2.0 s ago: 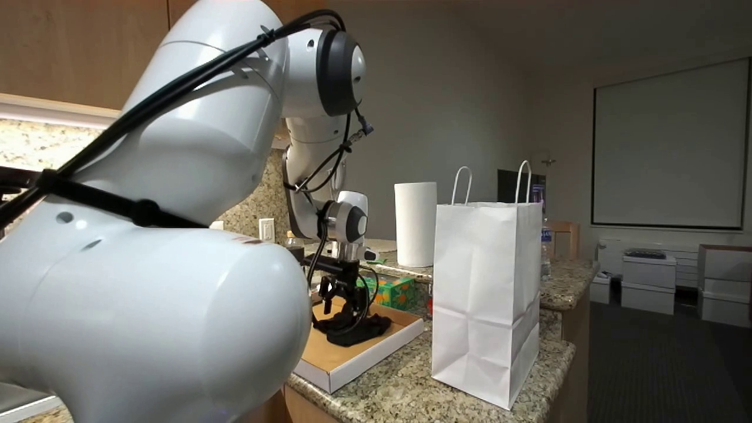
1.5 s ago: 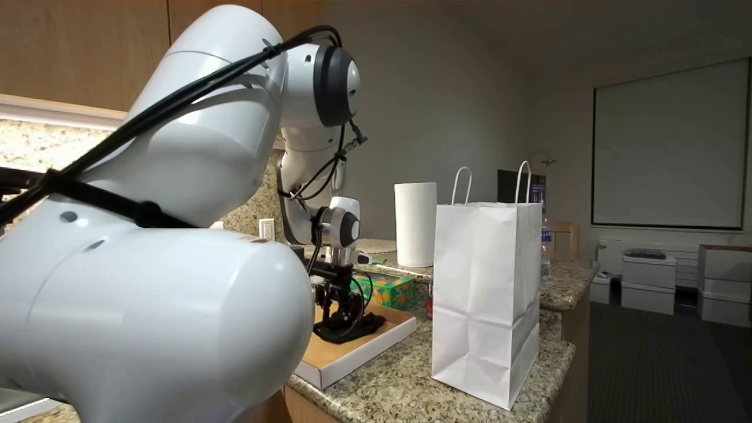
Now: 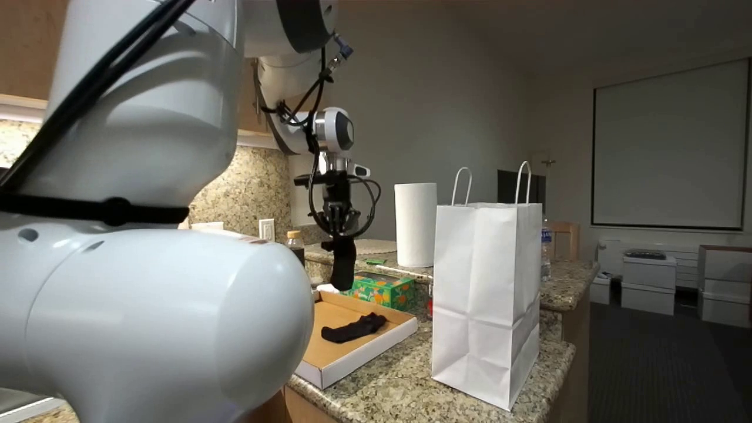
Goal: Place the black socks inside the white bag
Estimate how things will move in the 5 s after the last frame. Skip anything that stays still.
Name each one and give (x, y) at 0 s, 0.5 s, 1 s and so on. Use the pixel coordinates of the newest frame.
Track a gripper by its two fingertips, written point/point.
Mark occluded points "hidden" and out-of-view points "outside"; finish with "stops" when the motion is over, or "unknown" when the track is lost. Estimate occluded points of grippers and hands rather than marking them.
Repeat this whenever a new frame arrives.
black sock: (342, 262) (376, 180) (426, 124) (469, 114) (489, 157) hidden hidden hidden hidden hidden hidden
gripper: (340, 246)/(338, 246) (369, 163)/(367, 163) (418, 93)/(416, 93) (470, 89)/(467, 89) (486, 138)/(483, 139) (494, 152)/(472, 154) (456, 111)/(420, 117) (381, 134)/(348, 136) (366, 186)/(334, 186) (364, 244)/(334, 240) (357, 285)/(329, 279)

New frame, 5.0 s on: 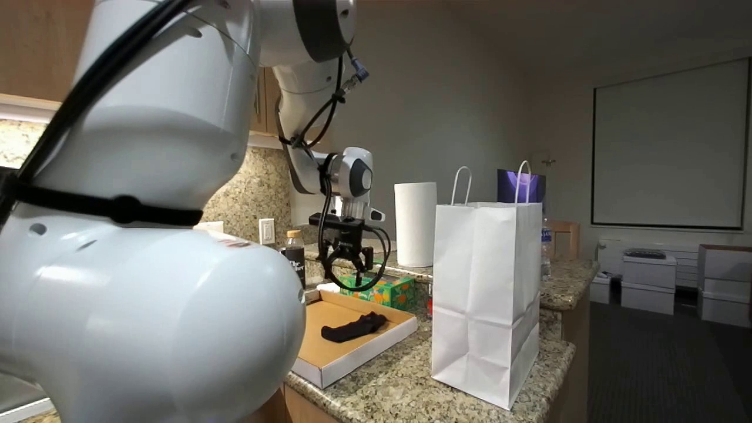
black sock: (354, 328) (354, 328) (354, 328) (355, 328) (362, 316) (366, 260) (396, 195) (452, 135) (487, 125) (490, 161) hidden
gripper: (357, 285)/(329, 279) (355, 316)/(328, 308) (355, 335)/(330, 326) (351, 338)/(338, 333) (355, 326)/(354, 325) (355, 257)/(353, 257) (377, 171)/(375, 171) (443, 86)/(441, 87) (489, 105)/(485, 106) (498, 155)/(485, 156) (472, 116)/(440, 121)

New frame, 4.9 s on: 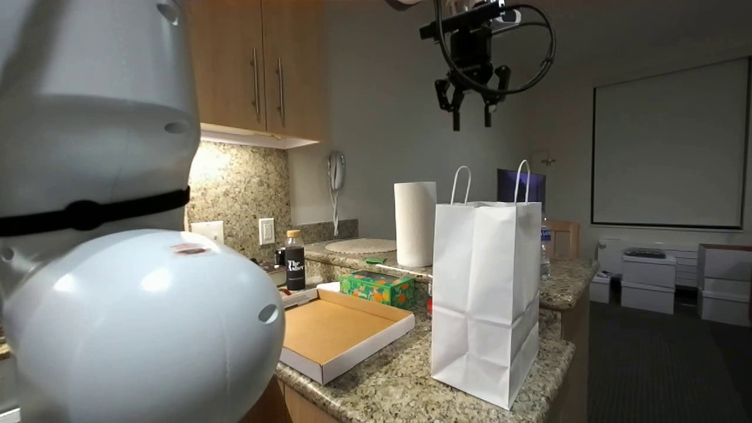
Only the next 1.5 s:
gripper: (487, 129)/(460, 132) (409, 115)/(372, 120) (360, 157)/(324, 160) (360, 172)/(325, 174)

